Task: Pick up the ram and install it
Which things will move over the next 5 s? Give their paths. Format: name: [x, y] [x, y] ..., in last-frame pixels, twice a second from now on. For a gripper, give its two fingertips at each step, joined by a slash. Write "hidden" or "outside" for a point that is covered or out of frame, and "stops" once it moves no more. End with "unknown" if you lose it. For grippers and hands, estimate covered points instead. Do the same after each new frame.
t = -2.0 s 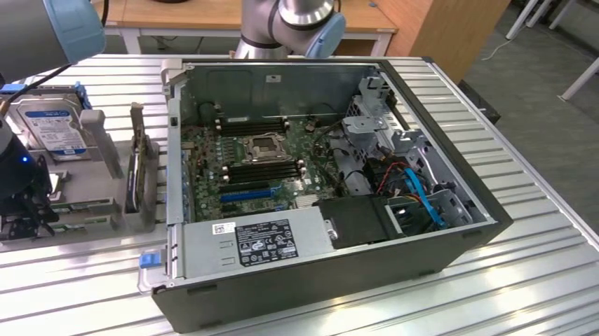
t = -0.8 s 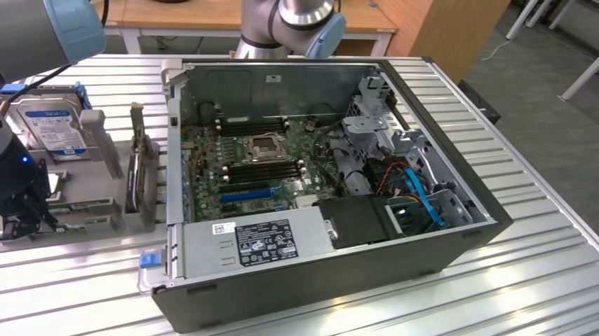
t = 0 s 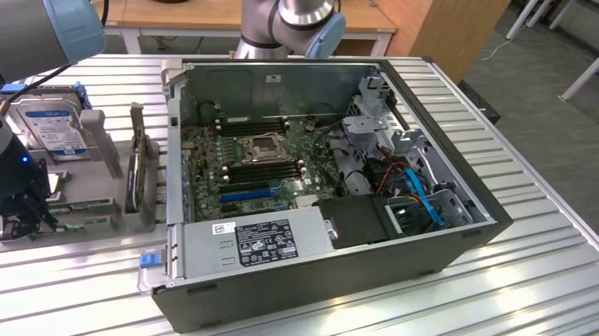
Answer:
green RAM stick: [58, 229] [58, 229] [56, 226] [51, 221] [43, 212] [35, 203] [28, 194] [22, 184] [13, 173] [6, 163] [2, 155]
gripper: [49, 227]/[49, 228] [49, 227]/[49, 228] [49, 226]/[49, 227] [44, 219]/[43, 220] [36, 211]/[36, 212] [29, 203]/[28, 204] [21, 194]/[20, 195] [11, 183]/[11, 184] [1, 172]/[0, 173] outside outside

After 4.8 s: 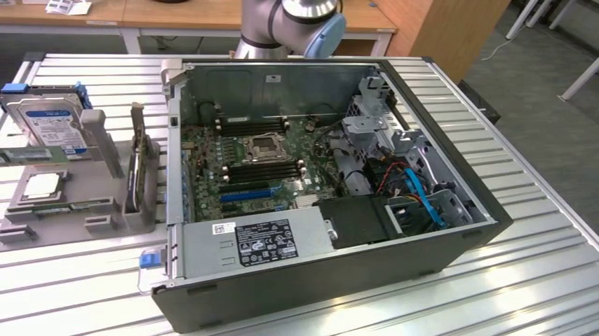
green RAM stick: [3, 157] [1, 153] [1, 152] [5, 151] [12, 150] [32, 149] [51, 147] [60, 144] [70, 142] [82, 141] [94, 140]
gripper: outside outside outside outside outside [20, 146]/[19, 147] [42, 145]/[41, 146] [49, 140]/[48, 141] [63, 138]/[63, 139] [76, 137]/[75, 138] [88, 137]/[88, 138]

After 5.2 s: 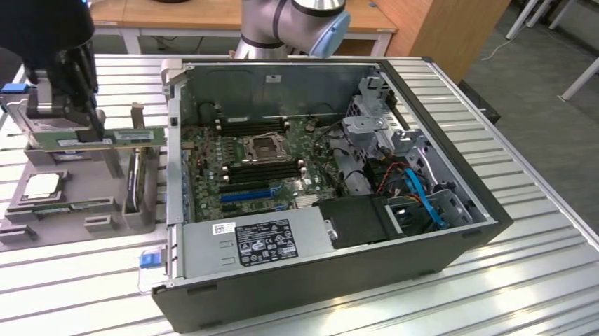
green RAM stick: [98, 139] [112, 138] [127, 138] [140, 137] [152, 136] [167, 134] [180, 133] [193, 132] [206, 131] [218, 130] [231, 129]
gripper: [93, 136]/[93, 137] [106, 136]/[105, 137] [118, 135]/[118, 136] [131, 134]/[131, 135] [144, 133]/[144, 134] [157, 133]/[157, 134] [170, 132]/[170, 133] [183, 131]/[183, 132] [196, 130]/[196, 131] [209, 130]/[209, 131] [222, 129]/[223, 130]

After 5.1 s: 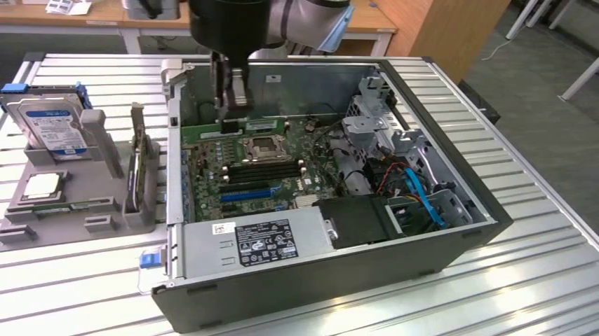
green RAM stick: [233, 129] [238, 126] [243, 124] [248, 122] [253, 119] stops
gripper: [225, 129]/[225, 130] [239, 128]/[239, 129] [244, 127]/[245, 128] [246, 124]/[246, 125] [247, 117]/[248, 118] stops

